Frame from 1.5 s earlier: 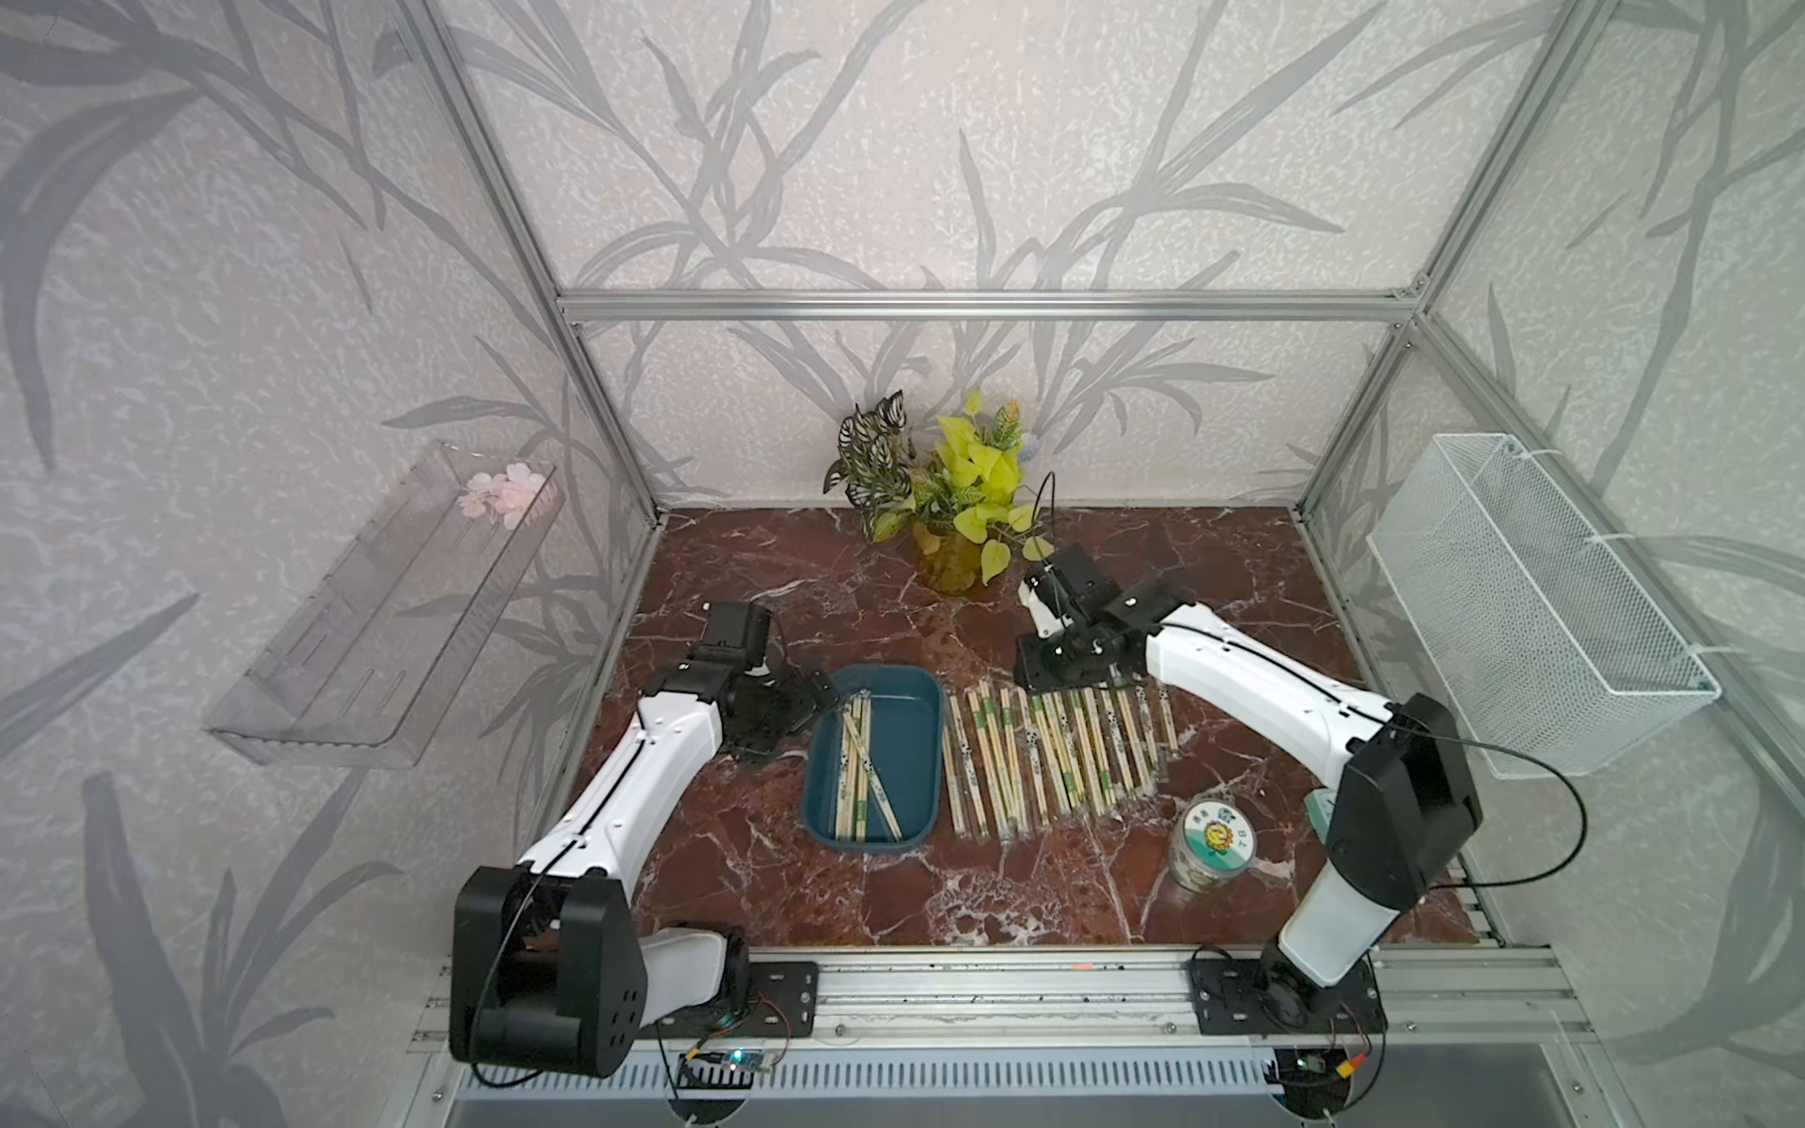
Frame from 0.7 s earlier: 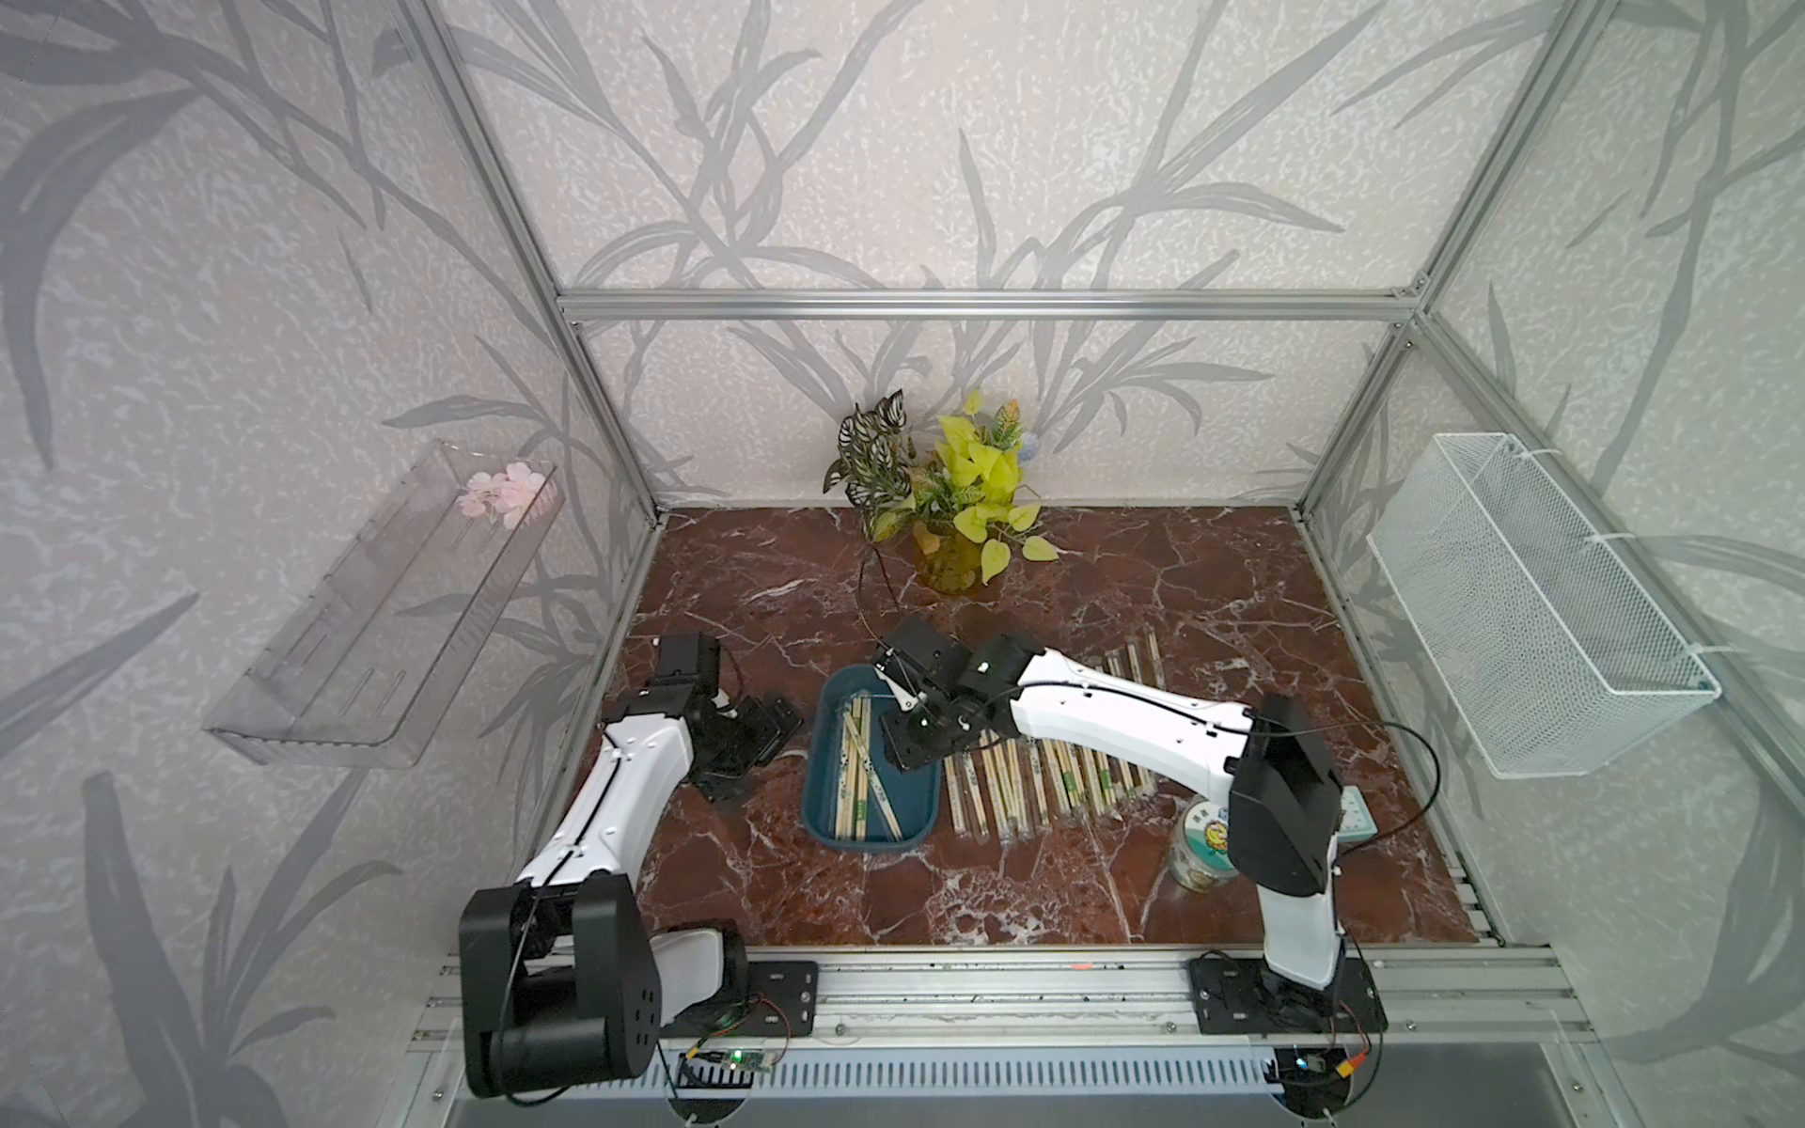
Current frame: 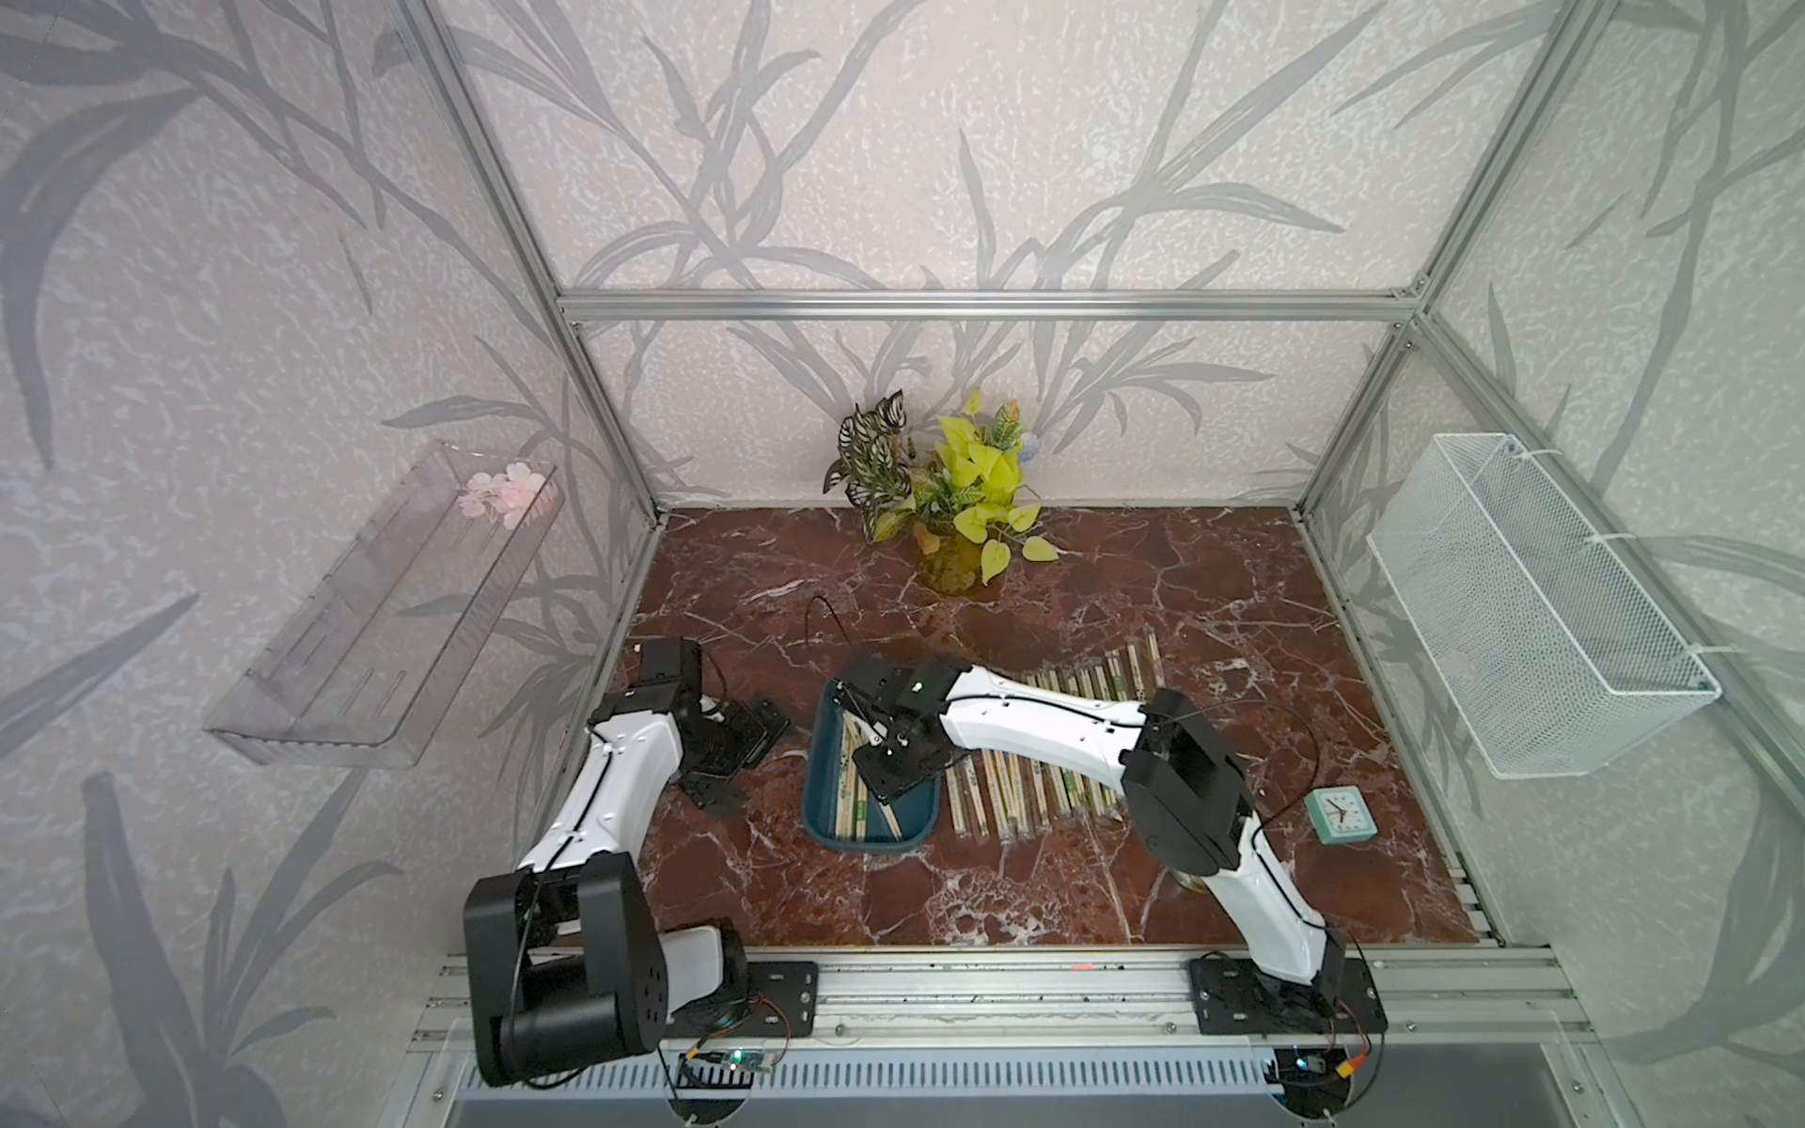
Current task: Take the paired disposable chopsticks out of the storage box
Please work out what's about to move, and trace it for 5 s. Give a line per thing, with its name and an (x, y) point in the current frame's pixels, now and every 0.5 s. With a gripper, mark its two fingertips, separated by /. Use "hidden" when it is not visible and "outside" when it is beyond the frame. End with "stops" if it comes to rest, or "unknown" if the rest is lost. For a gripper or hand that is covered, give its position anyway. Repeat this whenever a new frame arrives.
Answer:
wrapped disposable chopstick pair: (874, 775) (877, 775) (879, 775) (885, 770) (897, 744) (950, 677) (1072, 648) (1156, 654) (1172, 674) stops
robot's left gripper: (748, 793)/(795, 732) (748, 792)/(794, 731) (748, 790)/(793, 728) (750, 794)/(794, 732) (749, 787)/(792, 725) (762, 763)/(801, 702) (796, 753)/(839, 697) (807, 739)/(852, 685) (812, 727)/(857, 674) stops
robot's right gripper: (873, 795)/(898, 780) (867, 798)/(891, 784) (876, 792)/(888, 784) (885, 785)/(889, 783) (885, 751)/(889, 749) (942, 692)/(946, 691) (1076, 660)/(1080, 660) (1153, 656)/(1157, 656) (1172, 669)/(1176, 669) (1176, 685)/(1180, 685) (1166, 693)/(1186, 692)

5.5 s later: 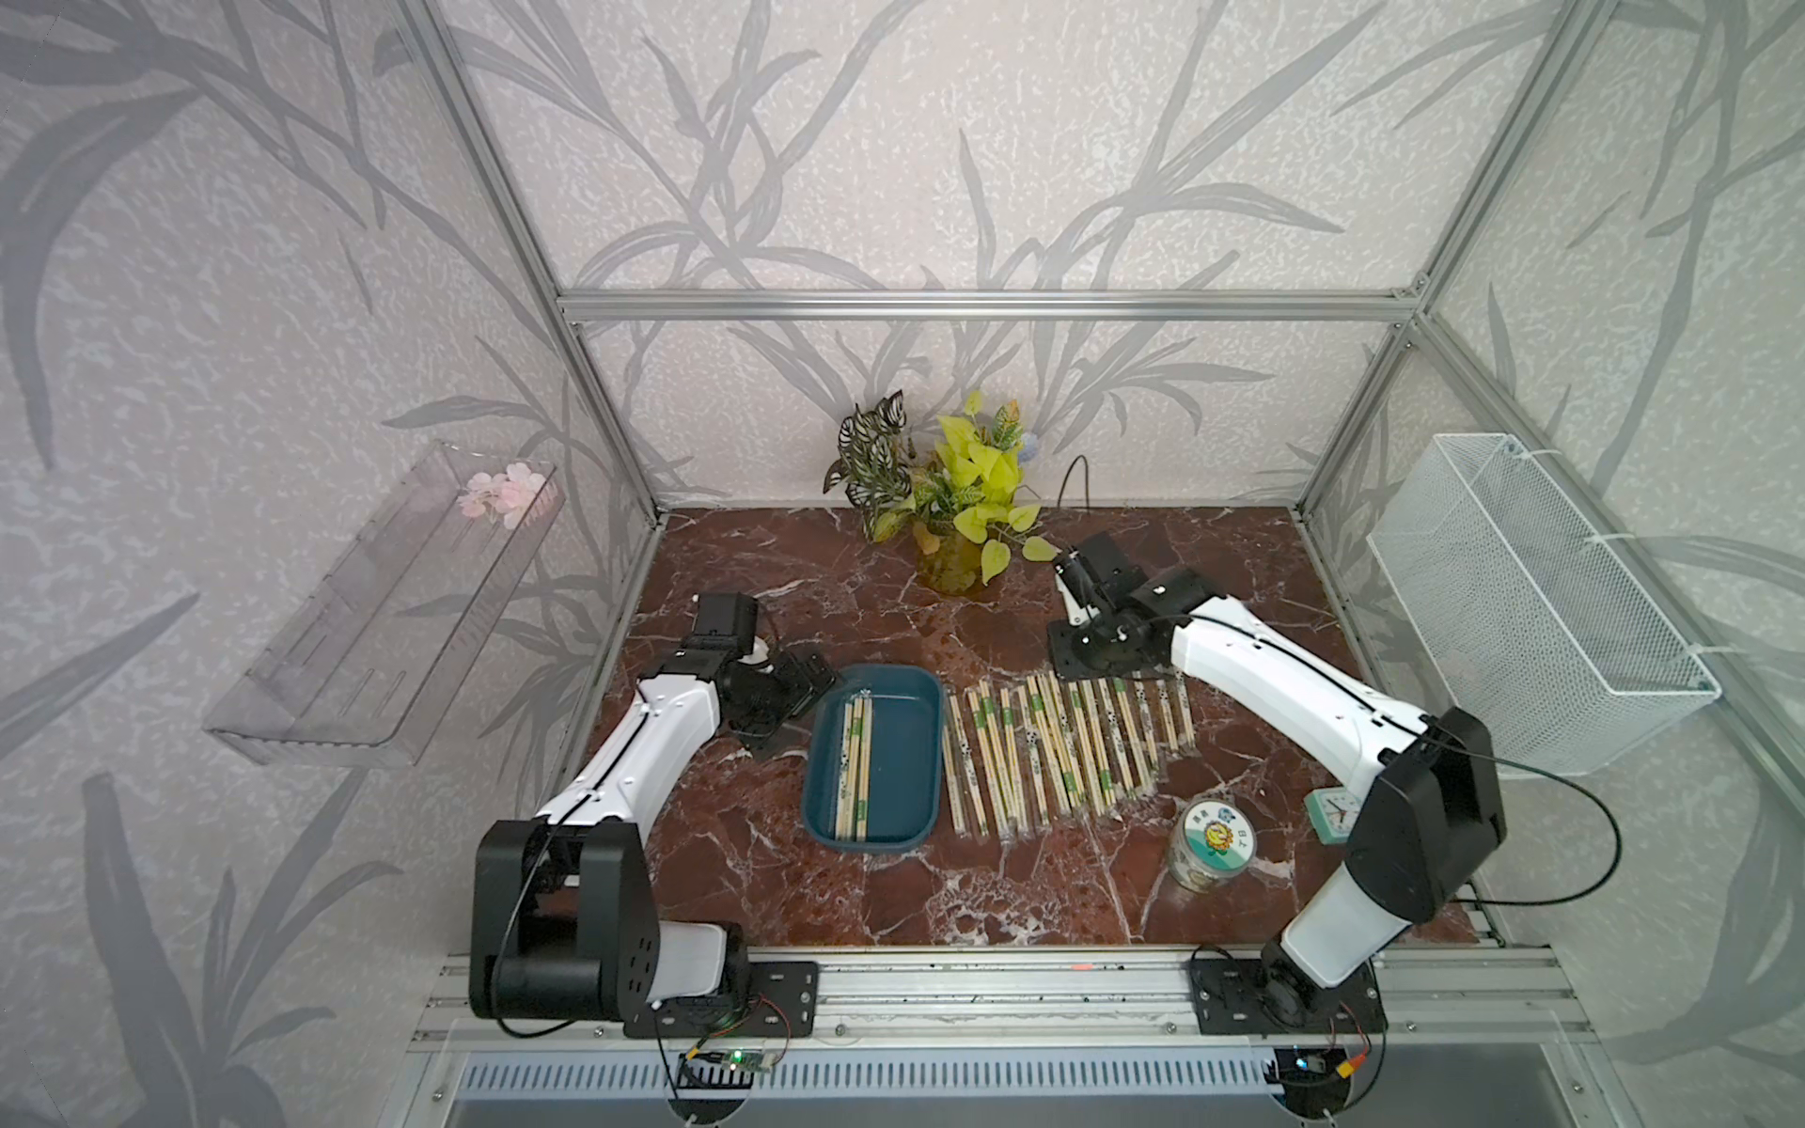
wrapped disposable chopstick pair: (863, 767) (863, 767) (863, 767) (863, 767) (871, 768) (884, 768) (885, 765) (892, 744) (949, 702) (1024, 660) (1090, 638)
robot's left gripper: (795, 734)/(842, 681) (761, 750)/(804, 692) (751, 761)/(793, 701) (751, 764)/(792, 704) (751, 765)/(793, 705) (752, 765)/(793, 704) (753, 767)/(794, 706) (757, 762)/(798, 702) (765, 750)/(802, 691) (797, 737)/(836, 680) (824, 723)/(867, 670)
robot's right gripper: (1054, 663)/(1077, 661) (882, 744)/(911, 734) (845, 778)/(874, 765) (854, 777)/(882, 763) (862, 780)/(888, 766) (875, 763)/(899, 752) (877, 761)/(882, 759) (882, 734)/(886, 733) (889, 697)/(893, 696) (976, 670)/(981, 670) (1101, 633)/(1105, 633)

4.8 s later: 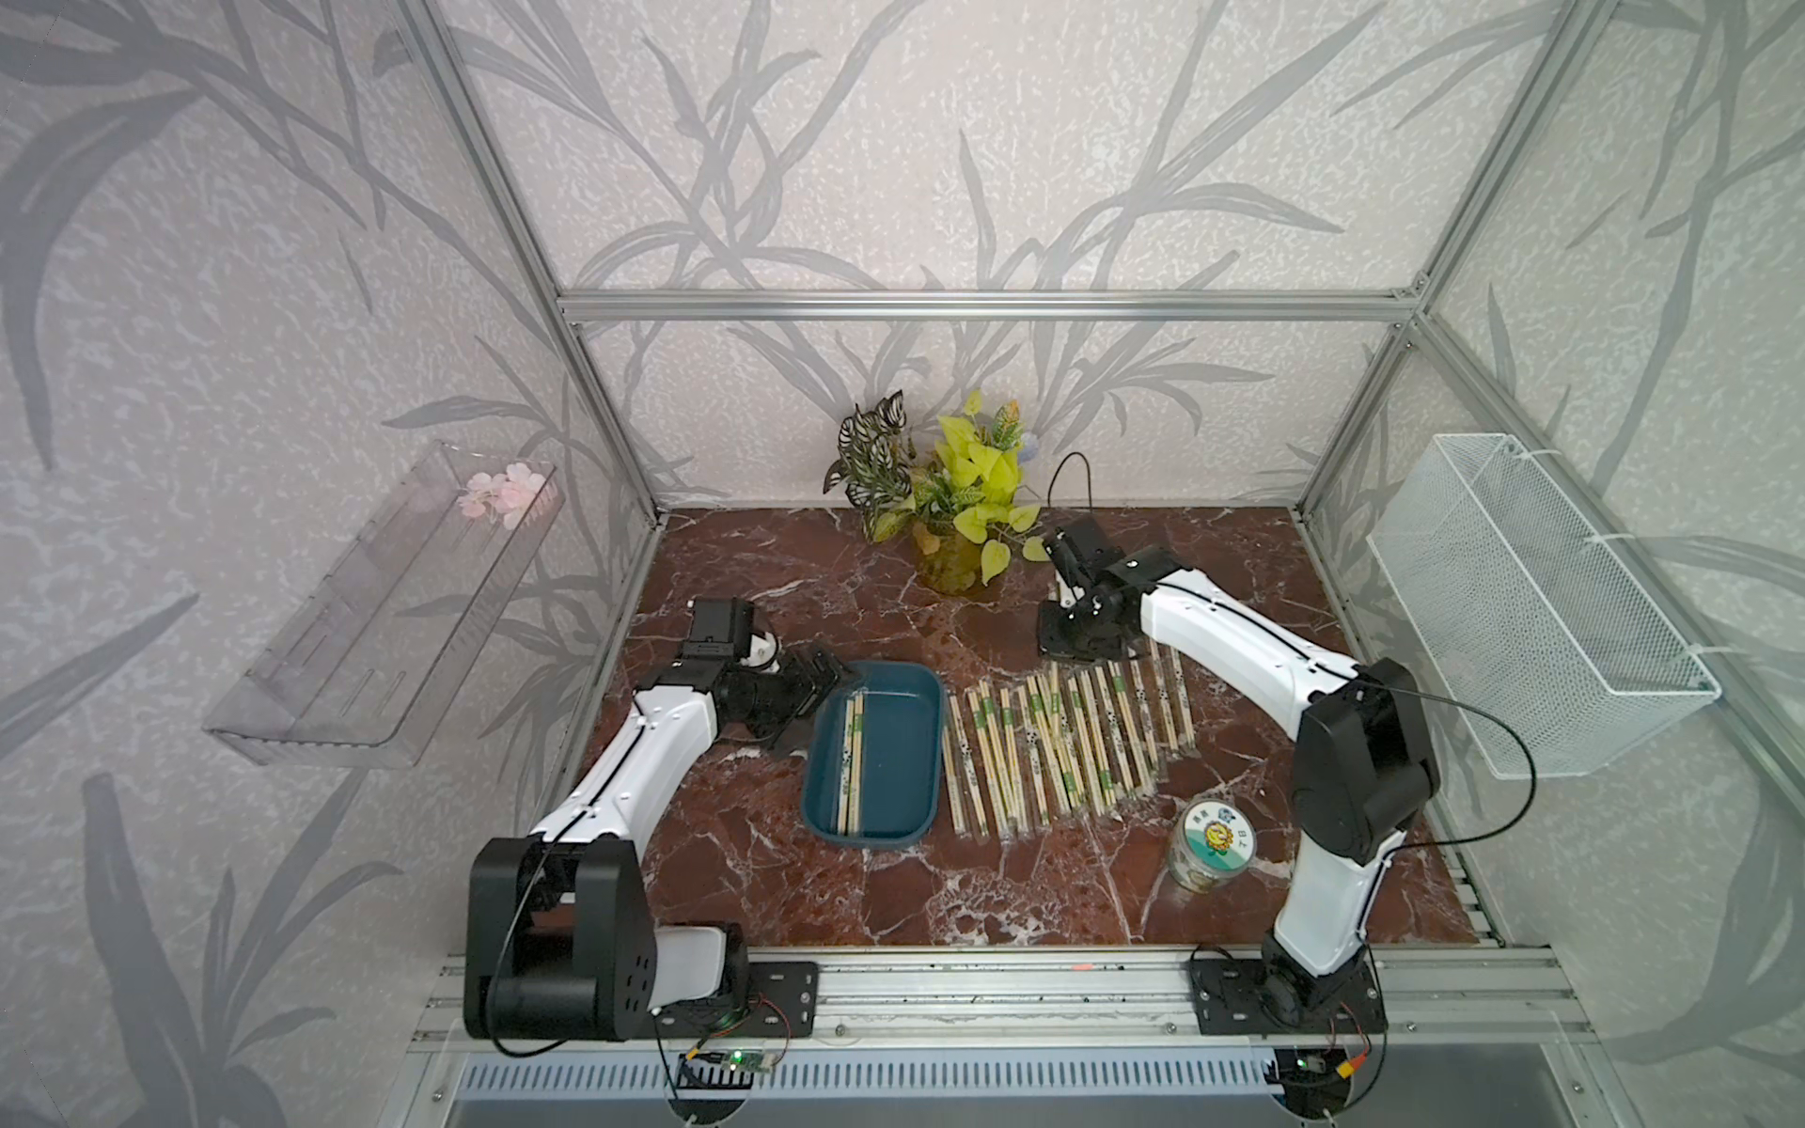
wrapped disposable chopstick pair: (1069, 634) (1122, 643) (1175, 651) (1193, 668) stops
robot's left gripper: (817, 729)/(859, 675) (824, 721)/(867, 669) (821, 718)/(866, 666) (821, 715)/(866, 663) (821, 716)/(866, 664) (815, 725)/(862, 674) (782, 738)/(824, 681) (759, 743)/(799, 683) stops
robot's right gripper: (1050, 651)/(1055, 652) (1161, 628)/(1165, 629) (1189, 640)/(1193, 639) (1189, 655)/(1194, 654) (1184, 656)/(1198, 655) (1100, 639)/(1115, 638) (951, 693)/(977, 689) (848, 755)/(880, 744) (842, 768)/(873, 754) (846, 774)/(875, 759) (864, 769)/(891, 755)

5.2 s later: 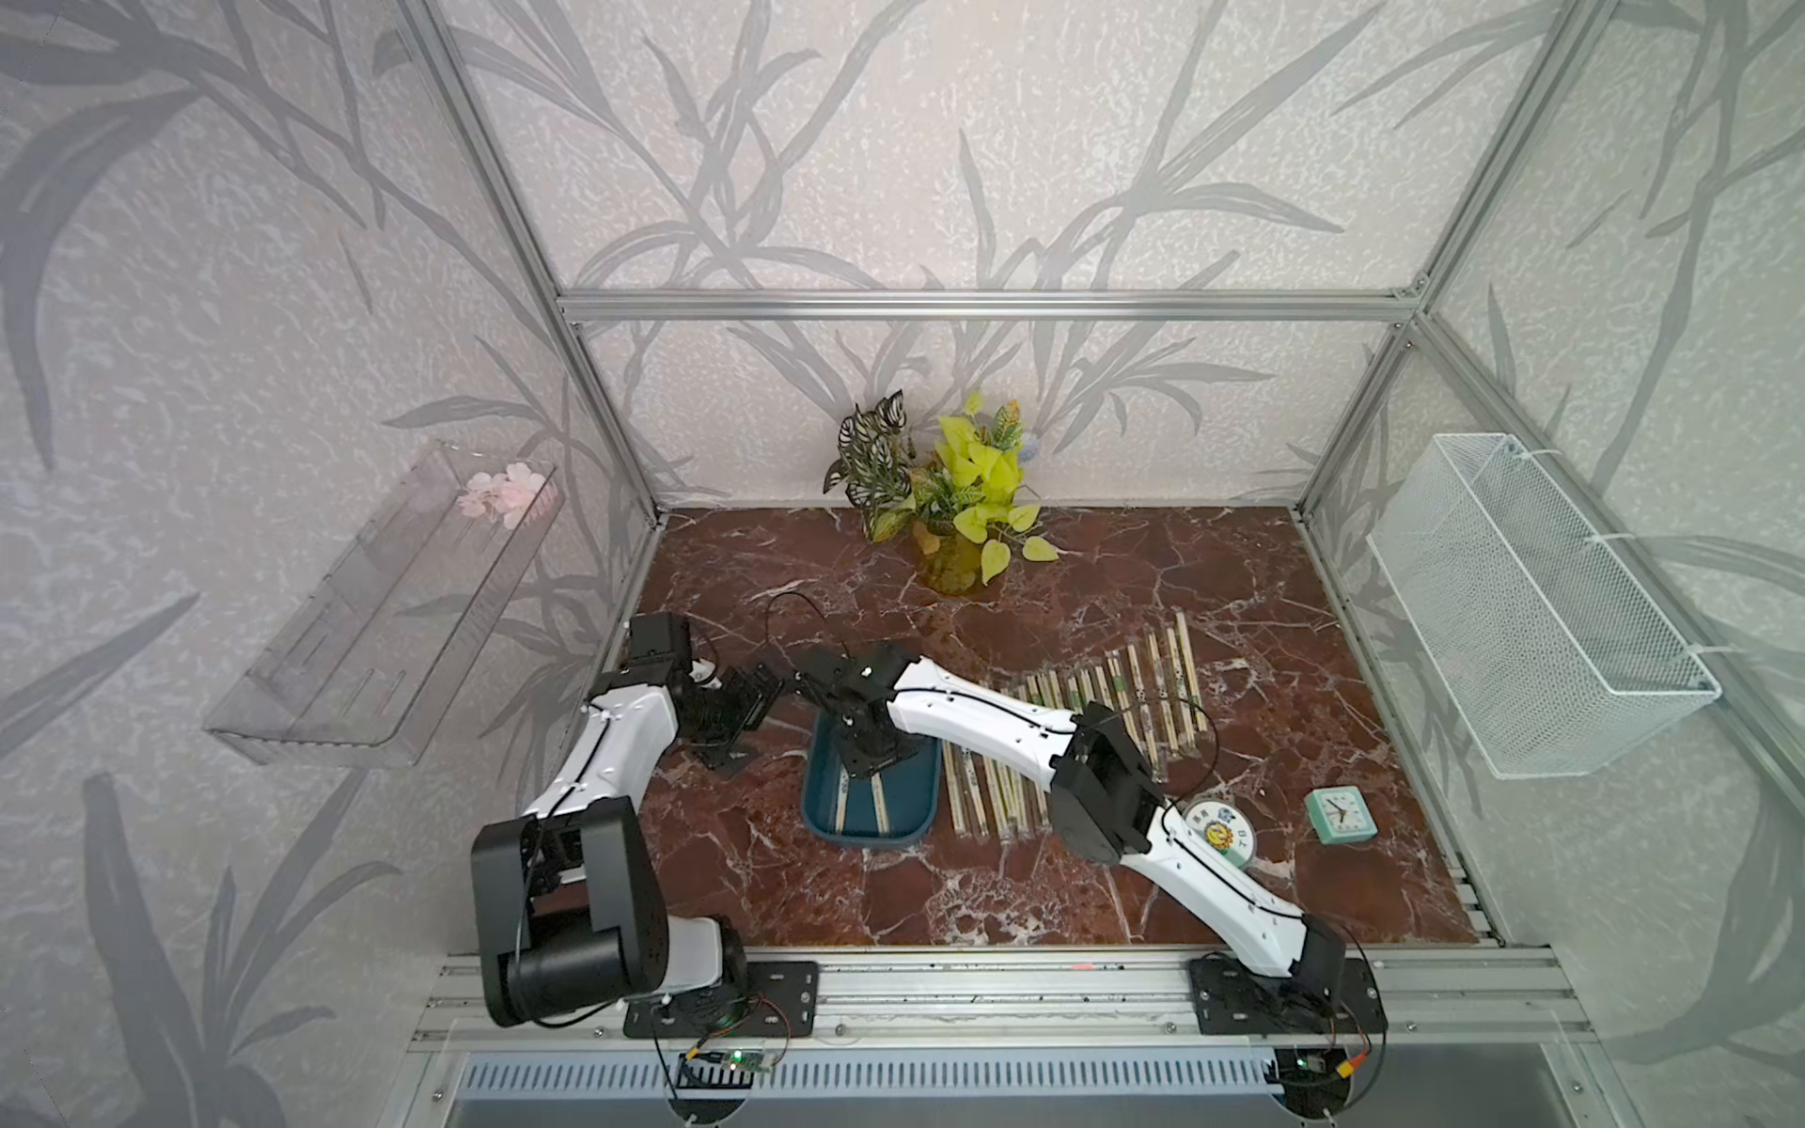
wrapped disposable chopstick pair: (874, 767) (880, 763) (881, 752) (902, 710) (973, 657) (1099, 636) (1172, 631) (1210, 647) (1207, 660) stops
robot's left gripper: (760, 749)/(797, 688) (761, 750)/(798, 689) (765, 747)/(801, 686) (768, 745)/(803, 684) (785, 738)/(823, 680) (809, 721)/(855, 670) stops
robot's right gripper: (867, 765)/(893, 753) (871, 759)/(877, 757) (877, 749)/(881, 748) (870, 704)/(875, 703) (951, 672)/(956, 672) (1093, 633)/(1097, 634) (1186, 630)/(1190, 630) (1205, 638)/(1210, 637) (1203, 649)/(1208, 648) (1199, 650)/(1212, 649) (1114, 616)/(1129, 615)

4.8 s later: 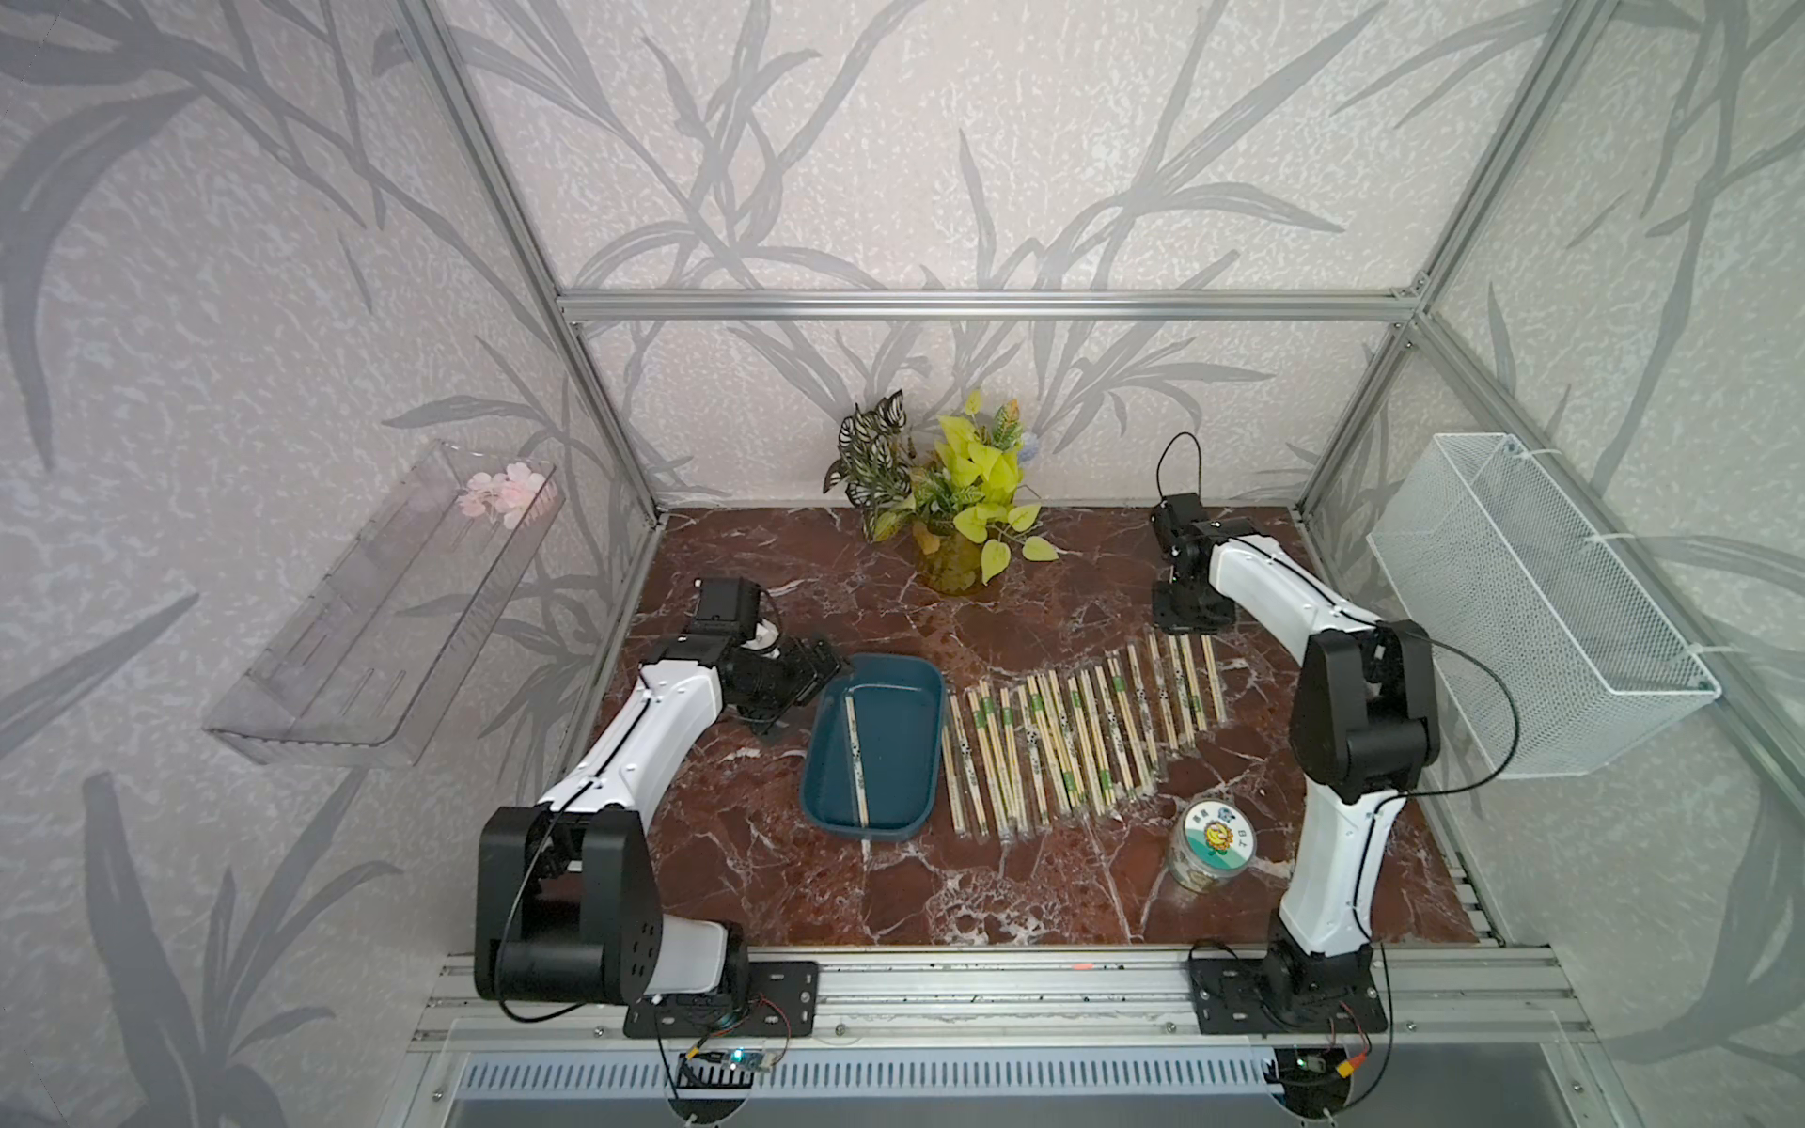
wrapped disposable chopstick pair: (857, 759) (857, 759) (857, 759) (857, 759) (857, 759) (862, 759) (862, 752) (870, 721) (904, 676) (1004, 634) (1125, 618)
robot's left gripper: (807, 719)/(854, 669) (798, 732)/(847, 681) (763, 742)/(804, 683) (754, 747)/(790, 685) (750, 749)/(784, 686) (750, 749)/(784, 686) (751, 749)/(785, 686) (752, 742)/(787, 681) (765, 730)/(799, 670) (806, 707)/(848, 655) (809, 694)/(853, 645)
robot's right gripper: (1179, 629)/(1193, 629) (1033, 634)/(1053, 632) (890, 726)/(921, 715) (841, 769)/(875, 752) (840, 774)/(870, 757) (851, 771)/(865, 763) (858, 765)/(863, 763) (868, 729)/(872, 728) (888, 676)/(893, 675) (1003, 649)/(1007, 649) (1121, 619)/(1125, 620)

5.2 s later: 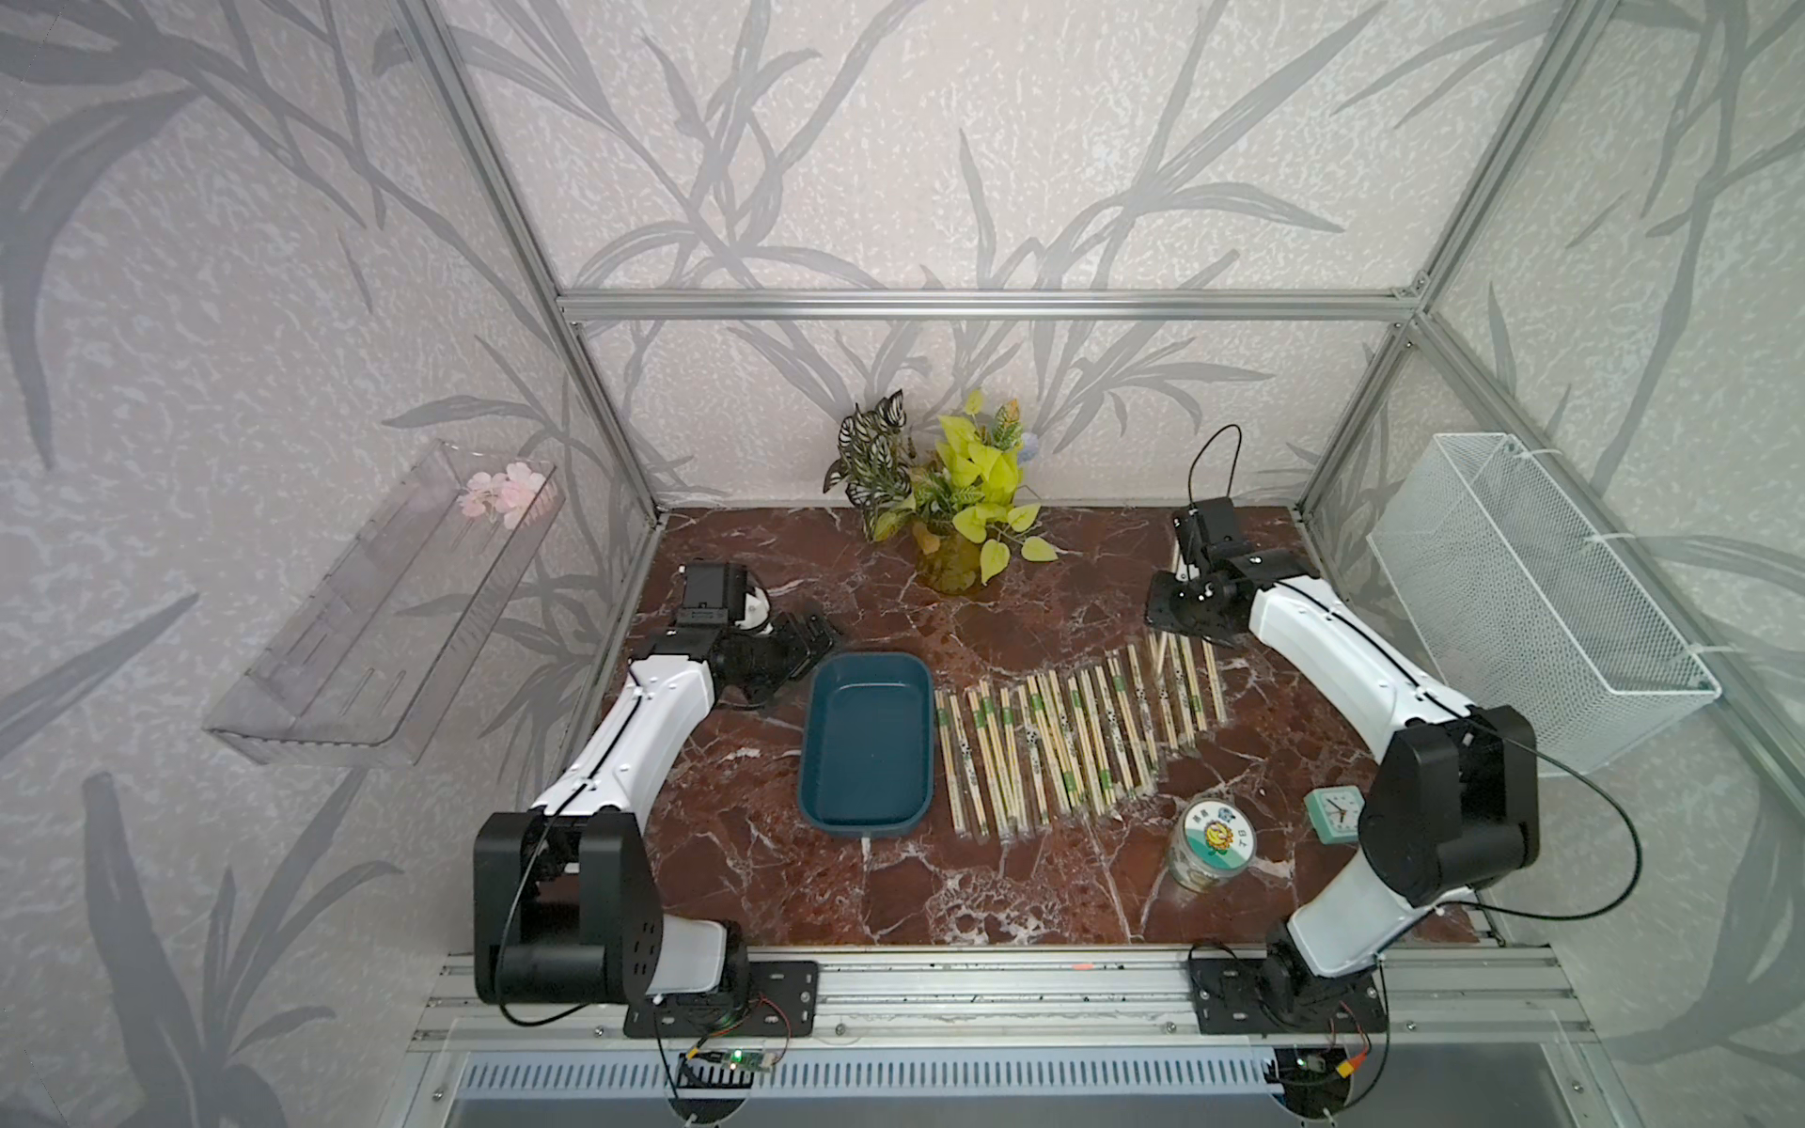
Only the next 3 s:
wrapped disposable chopstick pair: (1168, 609) (1221, 637) (1227, 655) stops
robot's left gripper: (804, 684)/(850, 637) (793, 683)/(843, 637) (780, 680)/(831, 636) (714, 655)/(770, 611) (676, 683)/(745, 657) (686, 672)/(754, 652) (715, 666)/(782, 656)
robot's right gripper: (1162, 615)/(1166, 616) (1220, 645)/(1224, 646) (1212, 653)/(1241, 654) (1216, 611)/(1274, 624) (1205, 658)/(1275, 677) (1183, 681)/(1253, 686) (1168, 646)/(1237, 645)

